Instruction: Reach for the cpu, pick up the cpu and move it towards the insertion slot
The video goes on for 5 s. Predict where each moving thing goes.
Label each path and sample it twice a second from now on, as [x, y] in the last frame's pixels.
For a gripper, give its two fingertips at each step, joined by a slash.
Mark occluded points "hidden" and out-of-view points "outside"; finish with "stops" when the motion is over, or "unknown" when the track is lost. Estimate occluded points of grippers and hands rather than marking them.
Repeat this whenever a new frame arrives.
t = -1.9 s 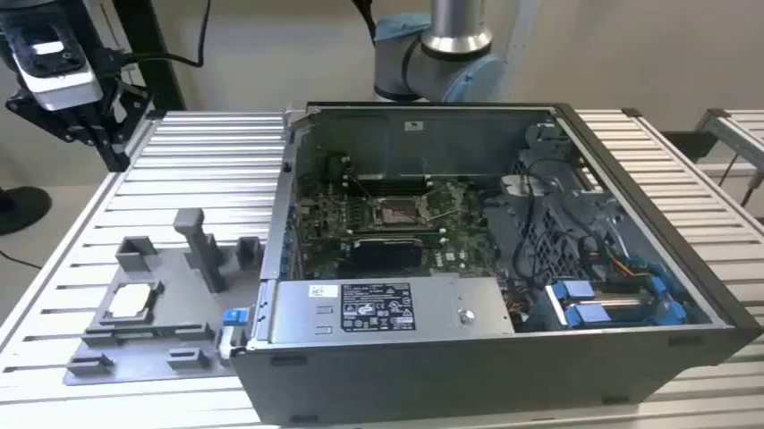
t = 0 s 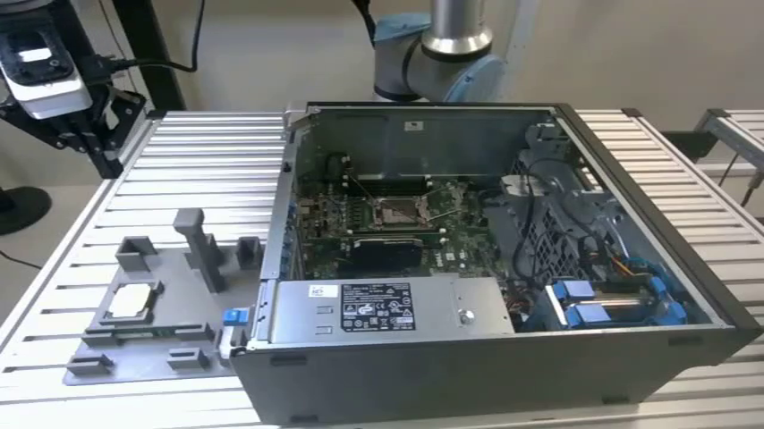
gripper: [124, 169]/[124, 169] [116, 181]/[116, 181] [105, 187]/[105, 187] [92, 189]/[92, 189] [92, 189]/[92, 189] [128, 179]/[43, 182] [128, 179]/[43, 182] [128, 179]/[43, 182] [128, 179]/[43, 182] [128, 180]/[44, 183] [130, 184]/[46, 187]

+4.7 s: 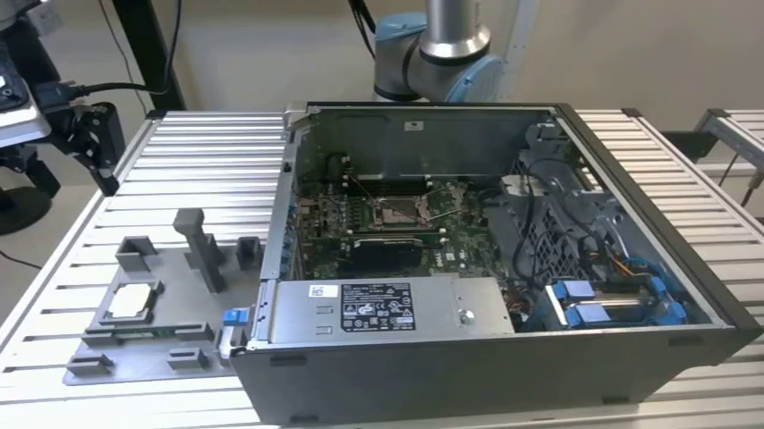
gripper: [129, 182]/[45, 185] [131, 186]/[48, 189] [134, 191]/[51, 194] [136, 195]/[54, 198] [138, 199]/[58, 202] [141, 203]/[61, 206] [143, 207]/[64, 210] [145, 211]/[67, 214] [147, 215]/[69, 218] [149, 218]/[72, 222] [151, 222]/[75, 226]

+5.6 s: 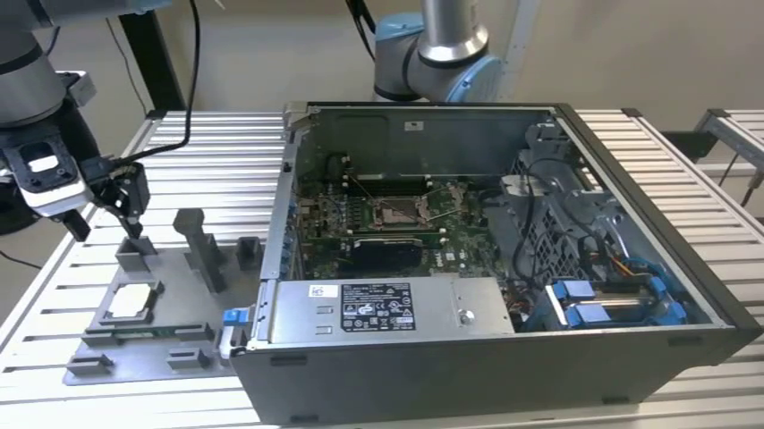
gripper: [153, 226]/[78, 230] [153, 228]/[79, 231] [154, 228]/[79, 232] [154, 230]/[80, 233] [155, 231]/[82, 235] [156, 234]/[83, 238] [158, 238]/[85, 242] [158, 246]/[85, 250] [158, 254]/[85, 258] [160, 259]/[88, 263] [161, 266]/[89, 270]

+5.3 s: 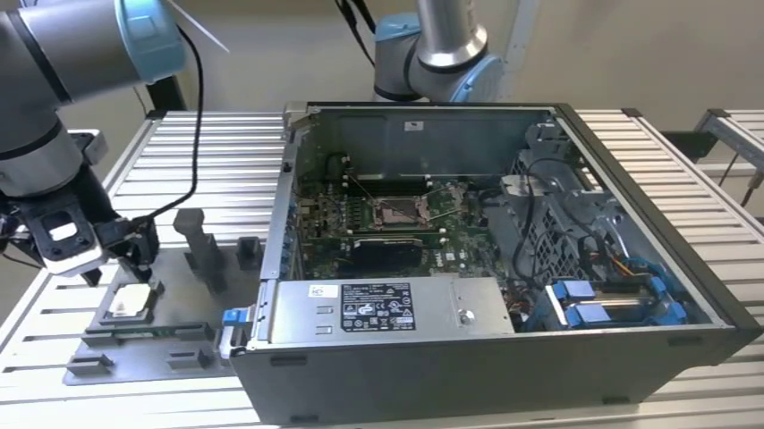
gripper: [162, 270]/[90, 274] [162, 274]/[91, 279] [163, 277]/[93, 282] [165, 279]/[95, 284] [166, 282]/[96, 287] [167, 284]/[98, 289] [168, 286]/[99, 291] stops

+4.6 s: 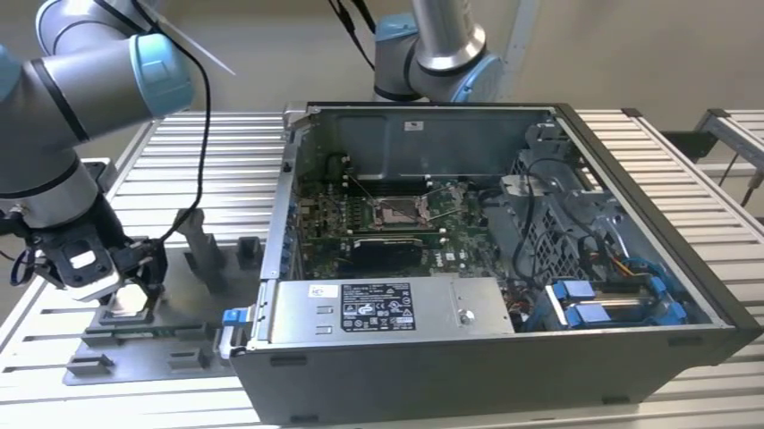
silver square CPU: [129, 300] [129, 300] [128, 300] [128, 299] [128, 299] [127, 298] [125, 297] [122, 292] [118, 287] [114, 282] [110, 276]
gripper: [170, 289]/[101, 295] [170, 289]/[101, 295] [170, 289]/[101, 295] [140, 297]/[140, 297] [140, 297]/[140, 297] [140, 297]/[140, 297] [138, 294]/[138, 294] [135, 291]/[135, 291] [132, 286]/[132, 286] [128, 279]/[128, 279] [124, 274]/[124, 274]

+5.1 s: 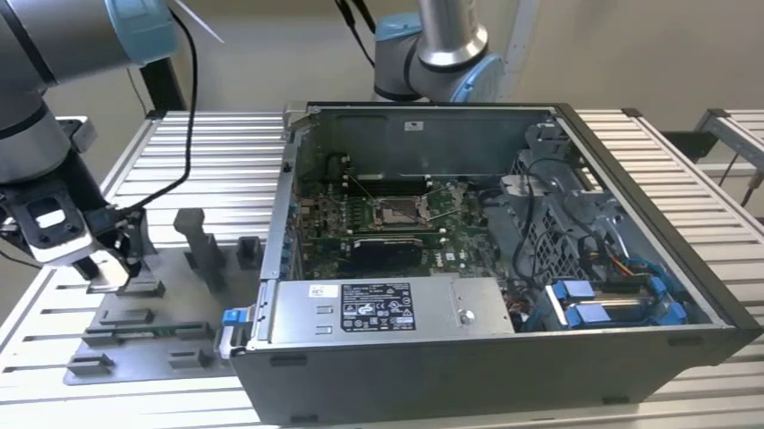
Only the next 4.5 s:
silver square CPU: [109, 274] [104, 267] [98, 261] [93, 254] [87, 246] [81, 239] [75, 233] [69, 226] [62, 218] [55, 209]
gripper: [123, 273]/[123, 273] [119, 267]/[119, 267] [115, 261]/[115, 261] [109, 253]/[109, 253] [104, 246]/[104, 246] [99, 238]/[99, 238] [93, 230]/[93, 230] [88, 222]/[88, 222] [81, 213]/[81, 213] [75, 204]/[75, 204]

